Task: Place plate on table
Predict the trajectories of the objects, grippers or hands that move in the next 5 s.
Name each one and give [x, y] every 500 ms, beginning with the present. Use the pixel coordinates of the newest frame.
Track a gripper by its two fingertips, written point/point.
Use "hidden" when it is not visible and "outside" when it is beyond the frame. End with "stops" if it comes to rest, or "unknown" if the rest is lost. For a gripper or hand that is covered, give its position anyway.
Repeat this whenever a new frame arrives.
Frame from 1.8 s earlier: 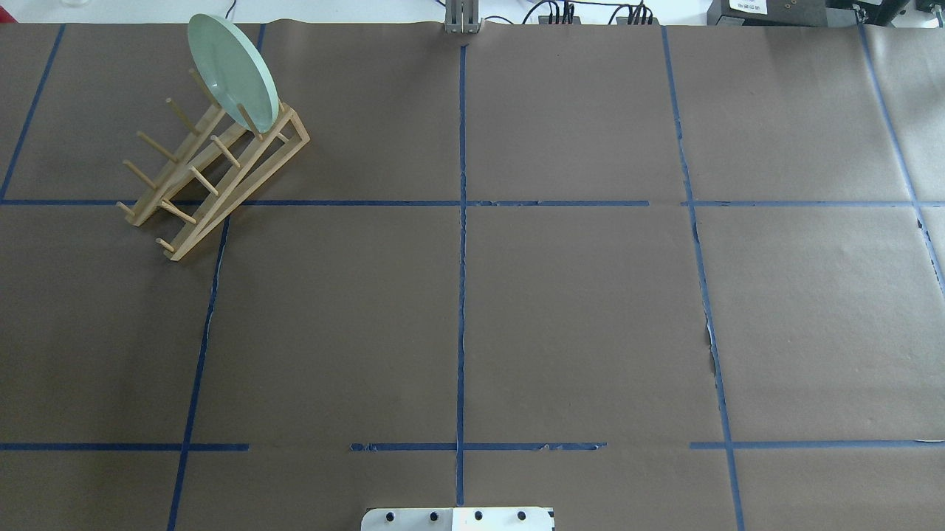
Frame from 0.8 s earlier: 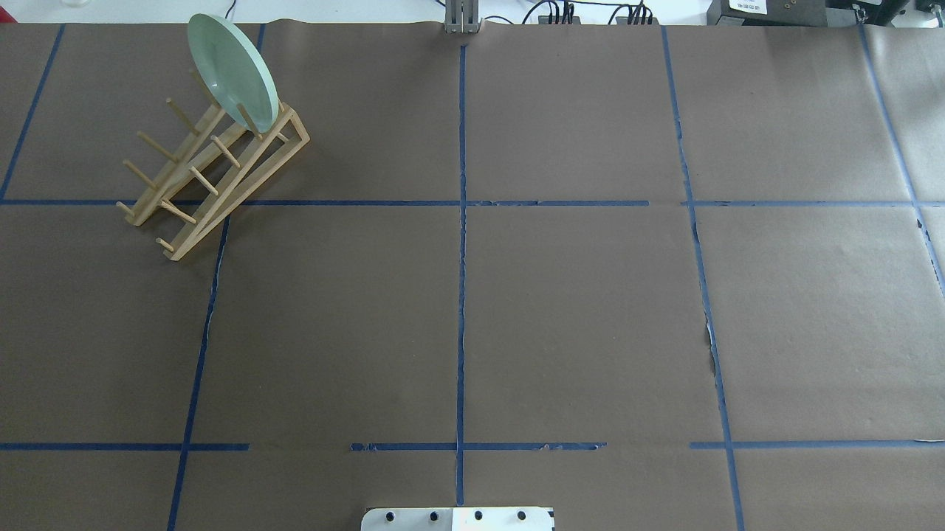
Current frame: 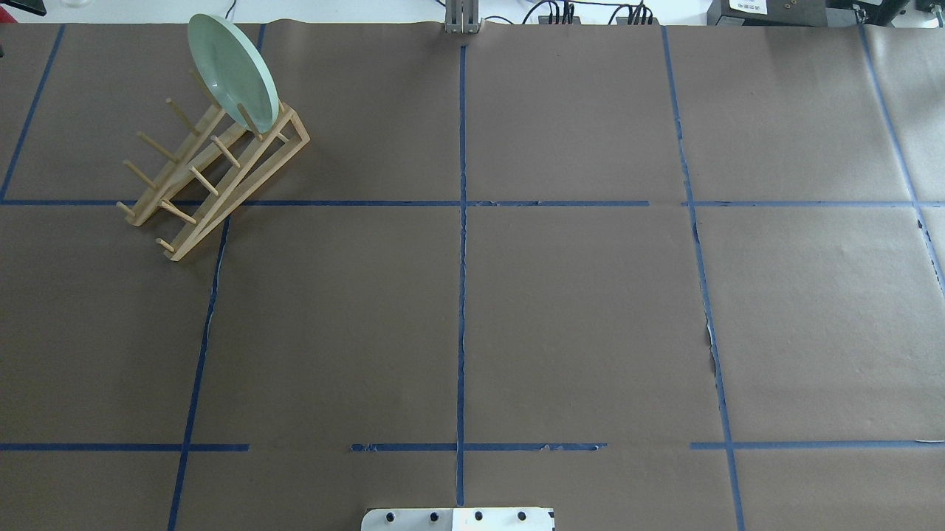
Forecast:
black robot gripper: [44, 13]/[3, 55] [158, 19]/[132, 74] [231, 28]/[208, 80] [248, 32]/[229, 72] [246, 40]/[236, 62] [245, 39]/[233, 61] [244, 36]/[234, 56] [249, 29]/[239, 49] [247, 33]/[242, 45] [240, 26]/[234, 35] [234, 18]/[230, 26]

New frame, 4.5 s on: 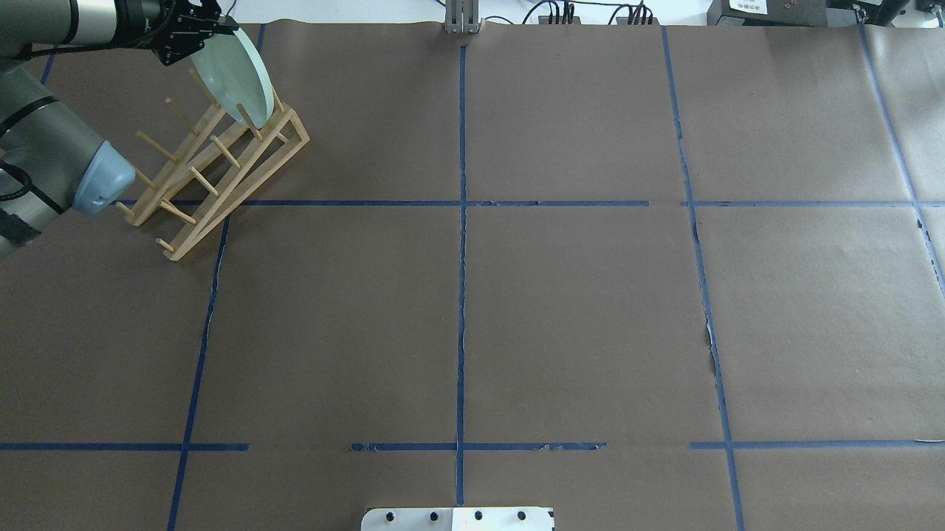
pale green plate: [230, 68] [225, 64] [214, 52] [196, 36] [160, 14] [154, 22] [193, 105] [253, 233] [278, 283] [301, 327] [314, 346]
black robot gripper: [239, 25]/[233, 34] [234, 17]/[229, 26] [209, 8]/[204, 12] [186, 0]/[180, 0] outside outside [212, 44]/[203, 52] [301, 189]/[293, 198] [325, 253]/[319, 259] [345, 311]/[339, 315] [361, 333]/[345, 338]

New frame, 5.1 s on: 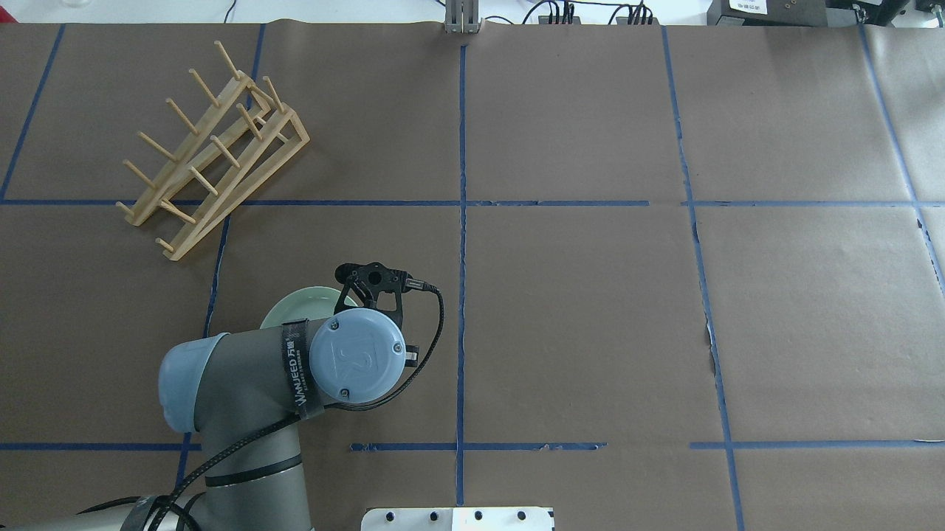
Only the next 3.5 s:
black robot gripper: [363, 333]/[345, 339] [351, 280]/[312, 287] outside outside outside outside outside outside

